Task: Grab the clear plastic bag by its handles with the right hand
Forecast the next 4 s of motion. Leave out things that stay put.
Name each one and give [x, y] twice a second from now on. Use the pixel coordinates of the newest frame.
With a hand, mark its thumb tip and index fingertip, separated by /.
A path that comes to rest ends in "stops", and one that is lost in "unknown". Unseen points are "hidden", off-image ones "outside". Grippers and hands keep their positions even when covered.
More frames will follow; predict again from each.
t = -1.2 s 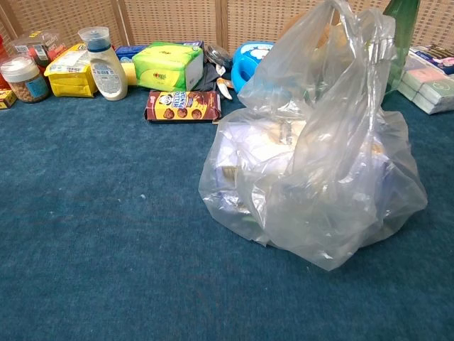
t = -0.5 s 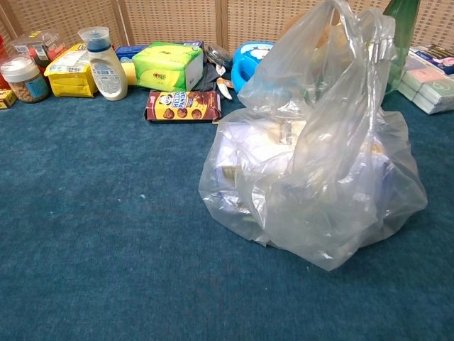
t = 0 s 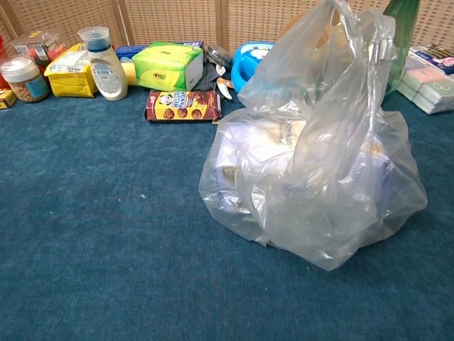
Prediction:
clear plastic bag with groceries: [318, 151] [318, 151] [316, 151] [312, 151] [310, 148] [312, 141] [318, 134] [330, 119] [336, 106]
black five-fingered robot hand: outside outside [401, 119]/[377, 96] [345, 114]/[317, 81] [319, 96]/[289, 66] [315, 64]/[289, 43] [308, 48]/[282, 30] outside outside

